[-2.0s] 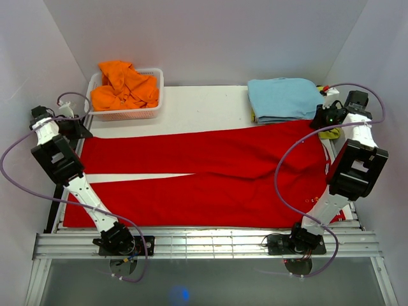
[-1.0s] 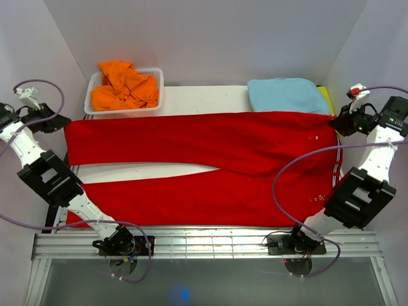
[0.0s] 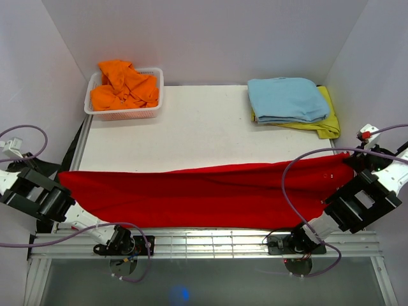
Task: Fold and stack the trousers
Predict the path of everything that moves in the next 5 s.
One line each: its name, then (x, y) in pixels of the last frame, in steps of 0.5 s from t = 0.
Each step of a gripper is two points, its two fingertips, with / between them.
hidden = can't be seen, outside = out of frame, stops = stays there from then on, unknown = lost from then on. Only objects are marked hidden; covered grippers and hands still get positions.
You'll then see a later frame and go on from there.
red trousers: (205, 196) (210, 195) (213, 196) (213, 196) (213, 196) (213, 193) (214, 180) (212, 200) (216, 202) stops
robot's left gripper: (59, 164)/(60, 164) (64, 125)/(67, 126) (85, 166)/(95, 176) (80, 162)/(90, 175) (81, 167)/(88, 178) (84, 165)/(84, 165) (74, 147)/(74, 147) (71, 201)/(73, 203) (56, 213)/(74, 221) (57, 174)/(75, 186) (96, 207)/(104, 212)
robot's right gripper: (344, 160)/(344, 160) (335, 138)/(335, 138) (329, 151)/(329, 150) (329, 152)/(330, 152) (330, 153)/(330, 153) (333, 147)/(333, 147) (339, 138)/(340, 138) (340, 187)/(341, 185) (341, 203)/(359, 191) (343, 160)/(363, 142) (302, 196)/(306, 189)

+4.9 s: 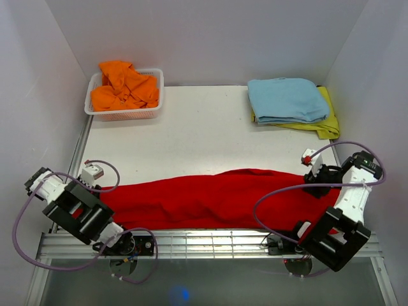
red trousers: (217, 202) (217, 196) (216, 176) (215, 166) stops
robot's left gripper: (93, 199)/(102, 206) (98, 207)/(106, 207) (102, 173)/(112, 171) (80, 143)/(94, 151) (76, 173)/(87, 184) (76, 171)/(84, 186) (82, 174)/(82, 174) (69, 136)/(69, 136) (77, 171)/(78, 173) (65, 160)/(76, 176) (109, 165)/(119, 174)
robot's right gripper: (302, 189)/(308, 181) (299, 194)/(303, 191) (307, 161)/(313, 158) (281, 149)/(285, 142) (262, 186)/(264, 173) (272, 194)/(272, 182) (273, 181)/(273, 181) (277, 161)/(277, 161) (277, 176)/(277, 176) (274, 174)/(279, 160) (274, 174)/(275, 172)

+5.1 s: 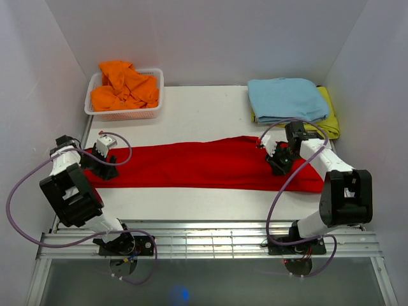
robot's left gripper: (109, 165)/(119, 174) (148, 155)/(154, 171) (204, 138)/(210, 150) (224, 151)/(230, 157) (209, 177)/(216, 186) (207, 176)/(214, 185) (207, 176)/(212, 183) (201, 182)/(204, 190) (201, 182)/(204, 189) (199, 184)/(201, 191) (196, 187)/(198, 198)
robot's right gripper: (274, 174)/(275, 172) (266, 190)/(269, 182) (269, 152)/(271, 150) (280, 139)/(284, 136) (249, 143)/(251, 142) (247, 151)/(257, 142) (253, 151)/(262, 140) (260, 143)/(266, 129) (258, 132)/(264, 114) (261, 126)/(270, 109) (266, 131)/(276, 118)

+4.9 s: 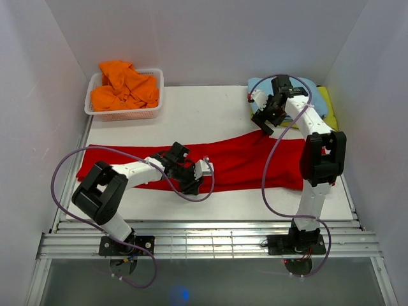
robot's left gripper: (196, 188)/(197, 194) (195, 183)/(198, 195) (126, 149)/(137, 149) (104, 169)/(114, 167) (119, 155)/(130, 159) (121, 158)/(133, 160) (120, 158)/(133, 160) (119, 159)/(132, 161) (120, 163)/(129, 164) (119, 164)/(124, 164) (119, 164)/(125, 164)
robot's right gripper: (266, 133)/(277, 119) (265, 121)/(276, 109) (292, 138)/(298, 132) (305, 175)/(309, 173) (322, 149)/(337, 149) (309, 179)/(324, 185) (314, 176)/(331, 183) (312, 181)/(323, 185) (322, 161)/(323, 161) (320, 160)/(320, 160) (316, 167)/(319, 168)

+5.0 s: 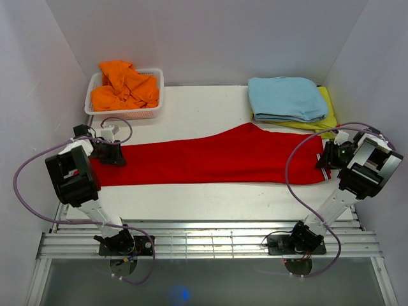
robot's left gripper: (119, 164)/(125, 164) (119, 164)/(126, 165) (120, 167)/(128, 172) (134, 163)/(142, 170) (135, 170)/(142, 174) stops
robot's right gripper: (315, 167)/(319, 168) (316, 158)/(316, 158) (310, 180)/(311, 180) (306, 170)/(314, 174) (310, 166)/(310, 166) (318, 148)/(318, 148) (312, 147)/(312, 147) (310, 137)/(317, 140) (307, 151)/(308, 151) (309, 131)/(309, 131) (305, 144)/(305, 144)

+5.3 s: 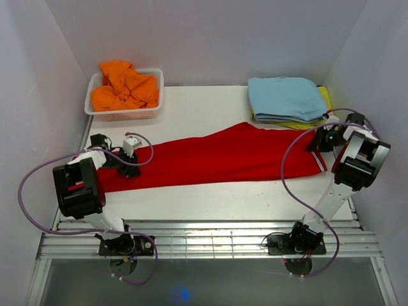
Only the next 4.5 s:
red trousers: (213, 160) (214, 165) (214, 166) (216, 165) (223, 164) (226, 163) (212, 161) (211, 160) (223, 160) (226, 161)
robot's left gripper: (136, 170)/(140, 174) (117, 159)/(128, 163) (78, 180)/(92, 175) (77, 185)/(90, 178) (87, 186)/(98, 180) (108, 173)/(109, 172) (87, 154)/(87, 154) (108, 140)/(108, 140) (168, 143)/(168, 143) (190, 158)/(190, 158)
robot's right gripper: (307, 150)/(308, 150) (317, 159)/(330, 159) (292, 150)/(307, 147) (287, 156)/(301, 155) (295, 156)/(310, 155) (295, 157)/(311, 155) (276, 158)/(290, 156) (272, 140)/(286, 137) (303, 159)/(320, 162) (299, 164)/(315, 168)

